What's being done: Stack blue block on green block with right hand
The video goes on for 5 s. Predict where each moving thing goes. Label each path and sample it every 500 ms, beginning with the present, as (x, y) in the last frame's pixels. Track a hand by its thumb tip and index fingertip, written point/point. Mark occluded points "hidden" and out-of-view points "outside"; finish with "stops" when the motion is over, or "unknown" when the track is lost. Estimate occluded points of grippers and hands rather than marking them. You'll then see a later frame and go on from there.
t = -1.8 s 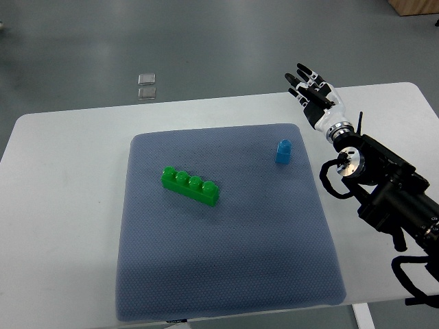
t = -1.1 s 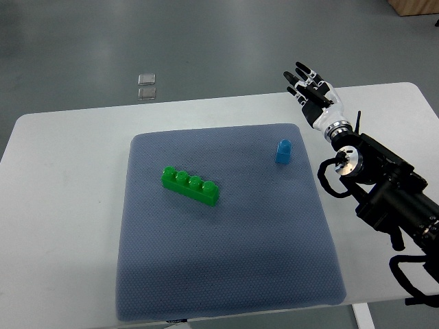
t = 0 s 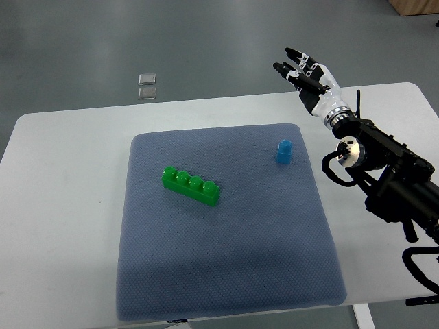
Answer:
right robot hand: (289, 75)/(286, 49) (300, 106)/(290, 82) (311, 137)/(295, 115) (304, 151)/(283, 131) (297, 156)/(276, 137) (294, 158)/(272, 139) (292, 159)/(270, 141) (289, 160)/(267, 142) (287, 161)/(265, 143) (289, 163)/(268, 144) (289, 163)/(270, 144)

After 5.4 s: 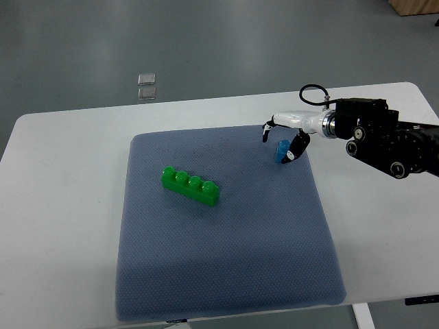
blue block: (283, 151) (283, 151) (283, 151) (283, 151) (283, 151) (283, 151) (283, 148) (282, 148) (279, 146) (257, 143) (218, 151)
right robot hand: (283, 162)/(264, 142) (287, 160)/(270, 141) (289, 160)/(272, 140) (287, 160)/(269, 140) (286, 158)/(269, 140) (284, 158)/(268, 142) (282, 154)/(268, 142) (278, 152)/(266, 145) (273, 148)/(263, 143) (250, 146)/(239, 141) (212, 155)/(198, 151)

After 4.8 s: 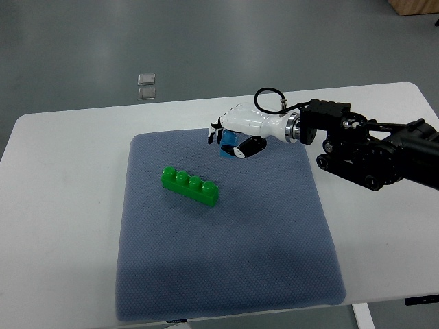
blue block: (229, 144) (202, 161) (195, 169) (192, 174) stops
right robot hand: (222, 148)/(209, 143) (196, 166)/(181, 163) (189, 175)/(174, 172) (186, 181)/(171, 177) (184, 184)/(168, 181) (185, 183)/(170, 180) (186, 184)/(171, 181) (186, 187)/(171, 184) (186, 188)/(171, 184) (187, 187)/(171, 183) (197, 189)/(170, 176)

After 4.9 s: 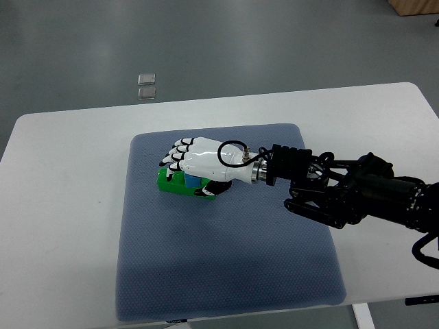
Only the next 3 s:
right robot hand: (195, 193)/(169, 180) (206, 173)/(176, 159) (221, 127)/(199, 98) (238, 92)/(239, 61) (284, 70)/(280, 46) (291, 84)/(283, 60) (292, 84)/(286, 60)

